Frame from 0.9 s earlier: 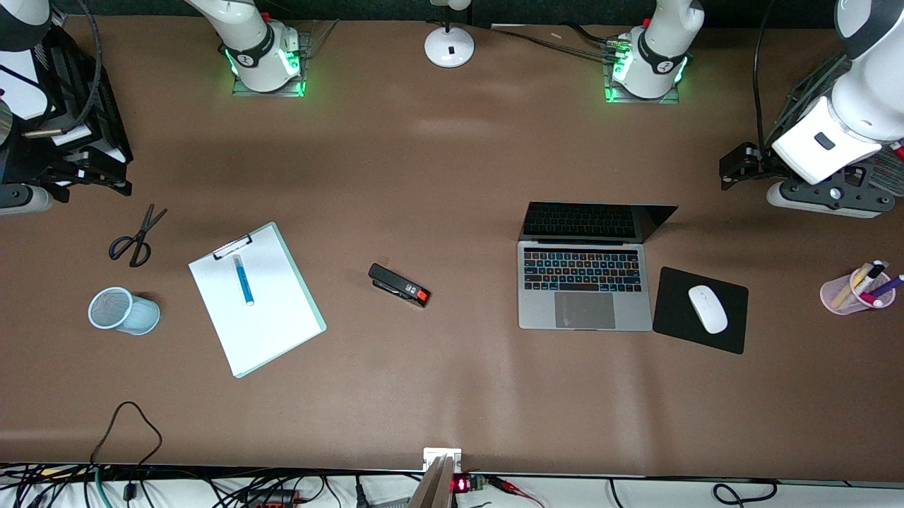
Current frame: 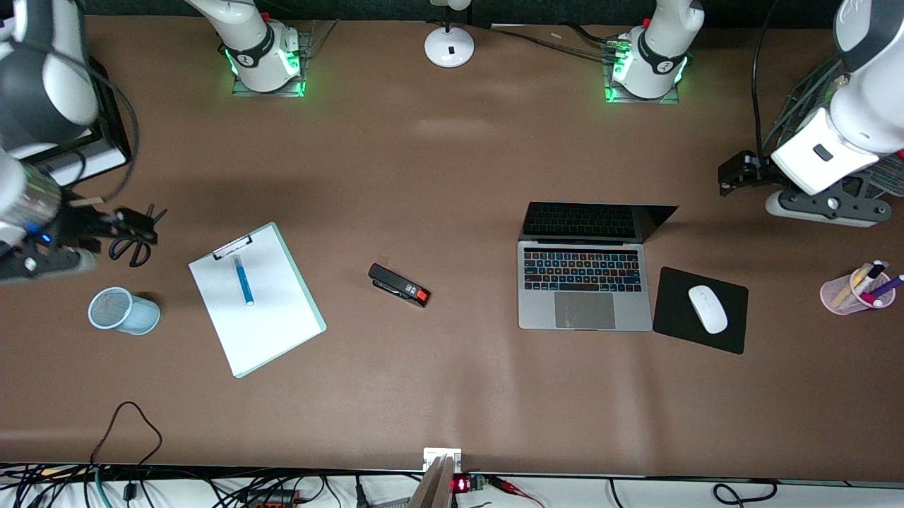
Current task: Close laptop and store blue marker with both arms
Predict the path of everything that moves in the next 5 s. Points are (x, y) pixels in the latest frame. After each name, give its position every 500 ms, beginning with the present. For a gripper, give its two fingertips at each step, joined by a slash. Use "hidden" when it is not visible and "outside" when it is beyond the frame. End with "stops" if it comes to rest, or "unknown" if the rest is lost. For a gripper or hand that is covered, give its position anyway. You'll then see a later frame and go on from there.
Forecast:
blue marker: (244, 281) (244, 281) (244, 281) hidden hidden hidden (164, 296) (137, 304) (108, 310) (108, 312) (124, 313)
silver laptop: (588, 265) (588, 265) (588, 265) (588, 265) (588, 265) (587, 269) (586, 275) (586, 284) stops
robot's left gripper: (722, 192)/(779, 199) (718, 221)/(773, 229) (724, 206)/(747, 209) (691, 181)/(692, 181) (638, 177)/(638, 177) (605, 194)/(605, 194) (604, 219)/(604, 219) (597, 241)/(597, 241) (593, 276)/(593, 276) (590, 303)/(590, 303) (582, 318)/(583, 318)
robot's right gripper: (101, 248)/(153, 241) (158, 297)/(200, 279) (213, 310)/(241, 293) (234, 308)/(252, 297) (241, 305)/(253, 298) (238, 311)/(244, 307) (193, 319)/(200, 314) (141, 308)/(146, 301) (100, 314)/(105, 306) (96, 315)/(100, 307) (114, 314)/(119, 304)

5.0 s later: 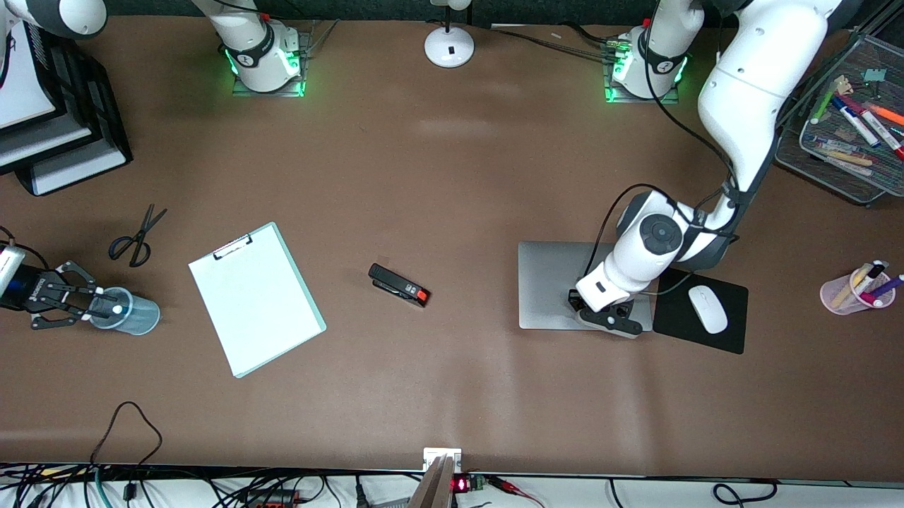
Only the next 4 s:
robot's left gripper: (582, 318)/(582, 318) (583, 323)/(583, 323) (602, 321)/(602, 321) (630, 295)/(637, 296) (651, 275)/(693, 282) (707, 246)/(765, 251) (749, 206)/(807, 209) (729, 190)/(787, 197) (728, 189)/(785, 197)
robot's right gripper: (112, 316)/(118, 302) (91, 322)/(111, 282) (105, 311)/(140, 280) (118, 247)/(167, 236) (110, 197)/(165, 194) (99, 161)/(156, 159) (98, 145)/(154, 143) (94, 154)/(151, 152) (98, 158)/(154, 156)

